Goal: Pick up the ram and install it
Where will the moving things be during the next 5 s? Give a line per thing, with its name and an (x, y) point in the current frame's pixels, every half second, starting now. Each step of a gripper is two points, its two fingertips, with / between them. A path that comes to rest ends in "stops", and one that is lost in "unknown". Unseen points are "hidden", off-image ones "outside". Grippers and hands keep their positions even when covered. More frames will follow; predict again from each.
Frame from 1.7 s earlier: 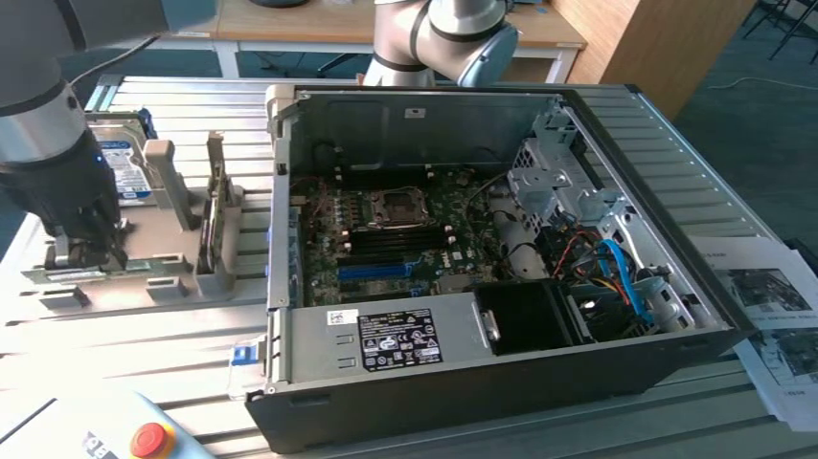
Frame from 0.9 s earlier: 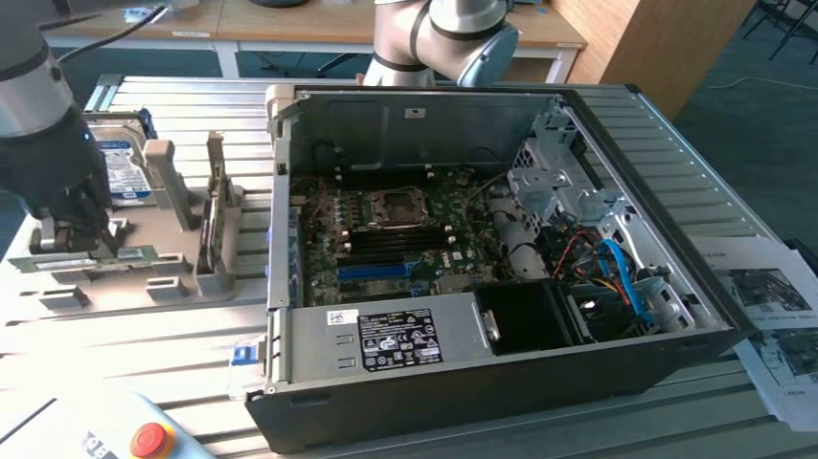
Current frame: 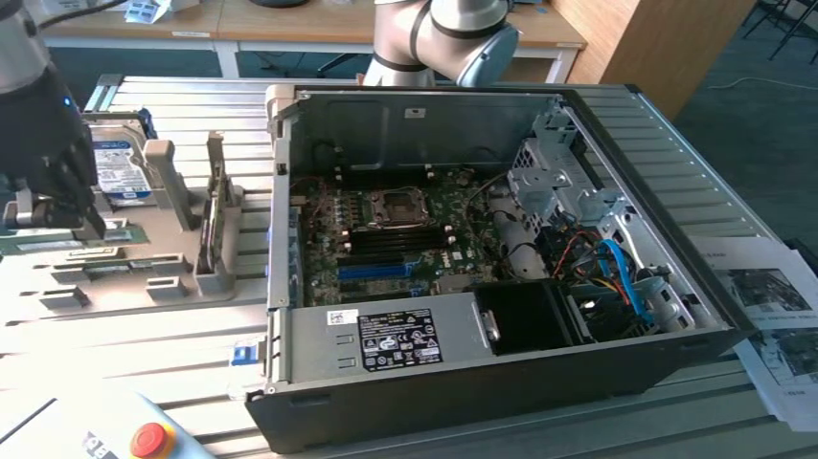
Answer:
green RAM stick: (69, 238) (60, 228) (51, 215) (42, 202) (33, 190) (24, 179) (15, 168) (9, 162) (9, 162) (19, 162) (31, 162)
gripper: (95, 235)/(95, 236) (88, 224)/(88, 225) (80, 212)/(80, 213) (72, 199)/(71, 200) (63, 186)/(62, 187) (54, 173)/(54, 174) (47, 161)/(46, 163) (43, 155)/(43, 157) (43, 155)/(43, 157) (54, 155)/(53, 157) (68, 156)/(68, 157)

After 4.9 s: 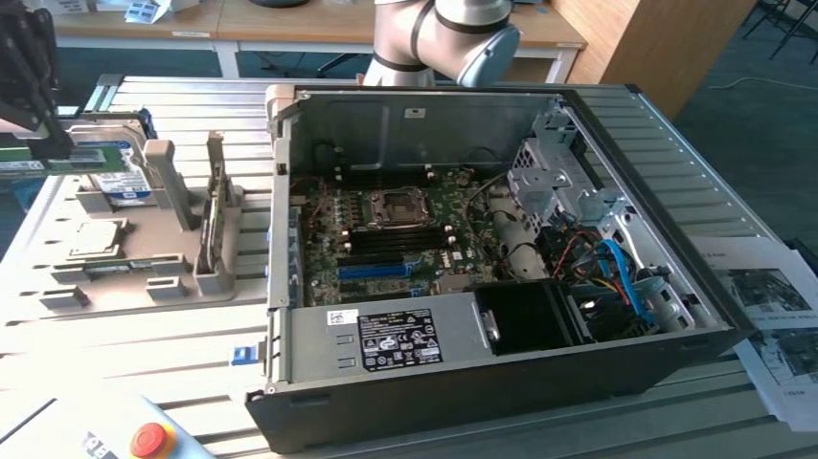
green RAM stick: (28, 162) (42, 161) (55, 162) (71, 163) (84, 163) (94, 164) (104, 164) (114, 164) (126, 164) (139, 165) (154, 166)
gripper: (65, 156)/(65, 157) (79, 156)/(79, 157) (92, 156)/(92, 158) (106, 157)/(105, 158) (118, 157)/(118, 158) (130, 157)/(129, 159) (139, 158)/(139, 159) (149, 158)/(148, 159) (159, 158)/(159, 160) (171, 159)/(171, 160) (186, 159)/(186, 161)

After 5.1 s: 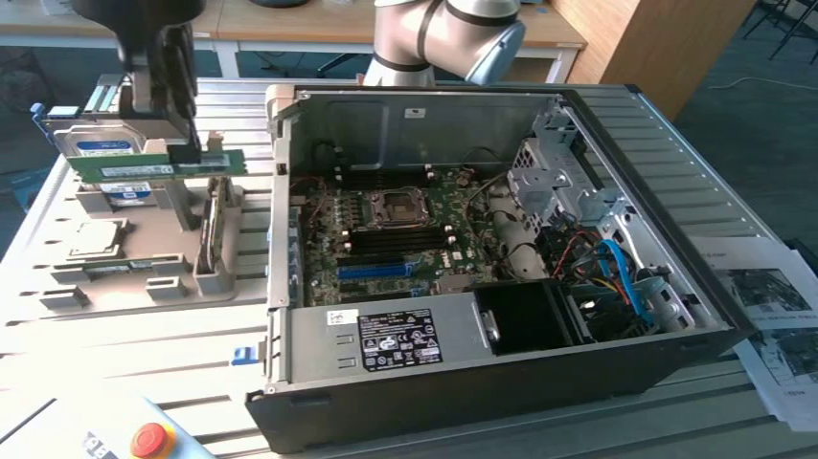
green RAM stick: (157, 166) (173, 167) (190, 168) (206, 169) (223, 169) (239, 169) (257, 170) (277, 171) (297, 172) (317, 173) (336, 174)
gripper: (189, 159)/(189, 161) (204, 160)/(204, 161) (219, 161)/(219, 162) (235, 162)/(235, 163) (250, 163)/(250, 164) (267, 163)/(267, 165) (285, 164)/(285, 165) (305, 165)/(305, 166) (324, 165)/(324, 167) (342, 166)/(343, 168) (361, 167)/(362, 168)

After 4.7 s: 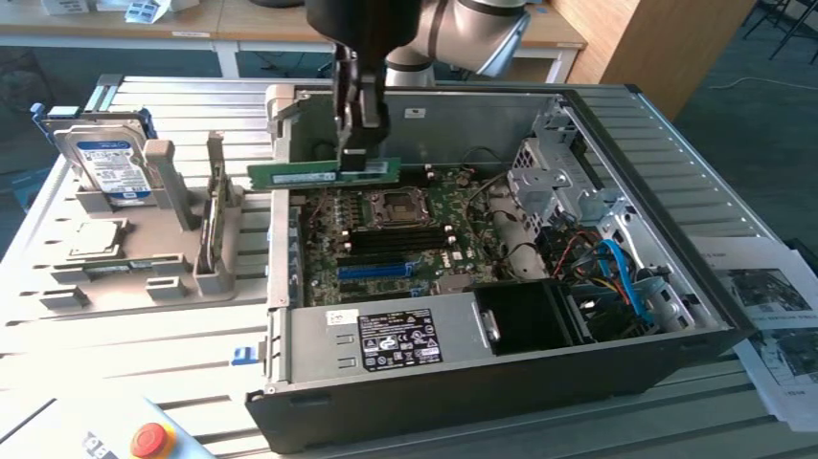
green RAM stick: (325, 173) (344, 174) (362, 175) (382, 176) (394, 176) (394, 176) (394, 177) (394, 180) (394, 184) stops
gripper: (350, 166)/(350, 168) (369, 167)/(369, 168) (388, 168)/(388, 169) (406, 168)/(407, 169) (419, 168)/(419, 169) (419, 168)/(419, 169) (419, 168)/(419, 169) (419, 170)/(420, 171) (419, 173)/(419, 174) (418, 178)/(419, 179) (417, 184)/(418, 185)

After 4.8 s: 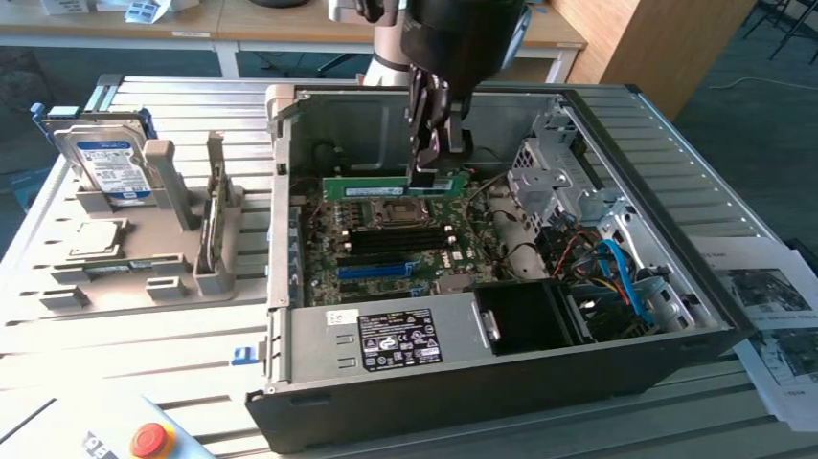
green RAM stick: (394, 189) (393, 186) (393, 184) (393, 182) (392, 176) (391, 168) (391, 159) (391, 154) (390, 156) (390, 161) (390, 167)
gripper: (418, 182)/(418, 183) (417, 184)/(417, 186) (417, 184)/(417, 185) (415, 178)/(415, 179) (414, 169)/(414, 171) (412, 161)/(413, 162) (412, 153)/(412, 154) (411, 147)/(411, 149) (411, 148)/(411, 149) (410, 153)/(410, 154) (409, 159)/(410, 160)

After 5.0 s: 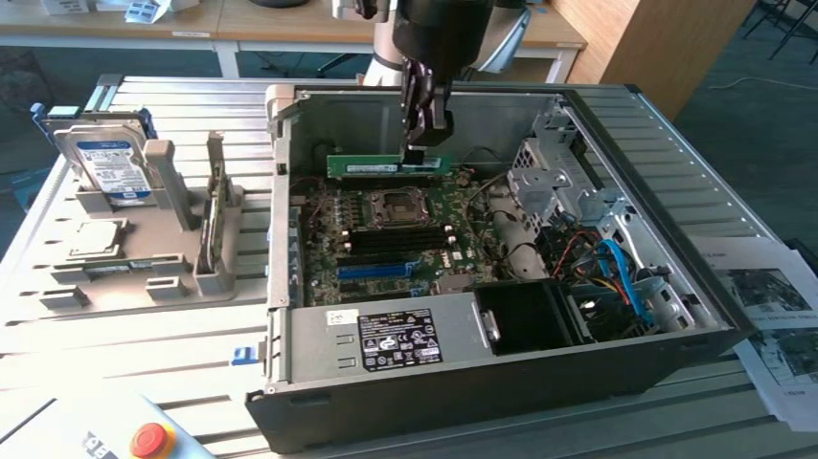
green RAM stick: (390, 167) (392, 168) (394, 170) (397, 170) (401, 169) (402, 171) (403, 173) (403, 173) (402, 177) (401, 181) (400, 184)
gripper: (409, 159)/(410, 160) (409, 164)/(409, 166) (409, 165)/(409, 166) (418, 165)/(418, 166) (421, 165)/(421, 166) (422, 167)/(422, 168) (422, 168)/(422, 169) (422, 168)/(422, 169) (422, 168)/(422, 169) (421, 172)/(421, 173) (420, 178)/(420, 179)

